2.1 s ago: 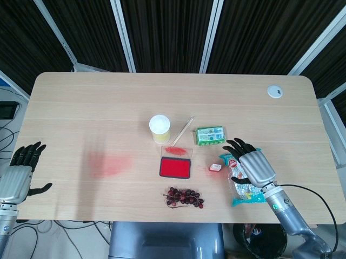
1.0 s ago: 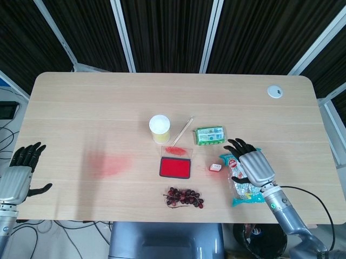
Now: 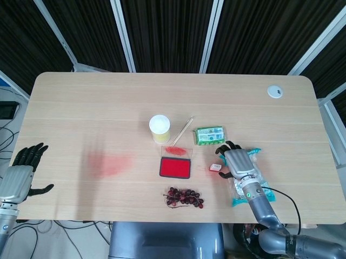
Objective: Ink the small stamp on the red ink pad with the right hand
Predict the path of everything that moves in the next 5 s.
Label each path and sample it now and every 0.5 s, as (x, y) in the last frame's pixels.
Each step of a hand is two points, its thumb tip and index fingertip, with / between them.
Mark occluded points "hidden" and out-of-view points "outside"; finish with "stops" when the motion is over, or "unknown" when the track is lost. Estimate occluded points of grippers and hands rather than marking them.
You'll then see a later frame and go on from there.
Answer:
small white and red stamp: (215, 168) (215, 168) (215, 168) (215, 167) (215, 167) (215, 166) (210, 167) (198, 165) (188, 167) (181, 166) (179, 167)
right robot hand: (220, 173)/(216, 153) (218, 171)/(216, 157) (216, 171)/(215, 160) (215, 170)/(215, 161) (215, 169)/(215, 161) (214, 169)/(214, 162) (209, 169)/(208, 162) (197, 168)/(197, 161) (188, 170)/(187, 163) (181, 168)/(179, 162) (178, 170)/(177, 163)

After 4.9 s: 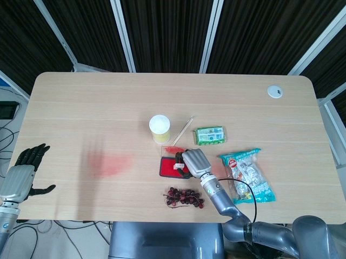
small white and red stamp: (179, 167) (178, 168) (178, 167) (178, 168) (183, 166) (197, 163) (204, 163) (206, 163) stops
right robot hand: (178, 169)/(177, 163) (178, 170)/(177, 164) (178, 170)/(177, 163) (178, 171)/(177, 165) (182, 168)/(181, 162) (197, 166)/(196, 160) (204, 166)/(204, 160) (206, 166)/(205, 160) stops

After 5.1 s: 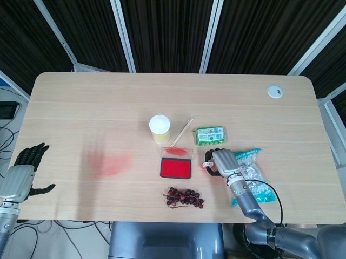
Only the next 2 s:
right robot hand: (208, 167)/(207, 161) (209, 166)/(206, 159) (209, 167)/(206, 158) (214, 169)/(210, 150) (222, 171)/(216, 138)

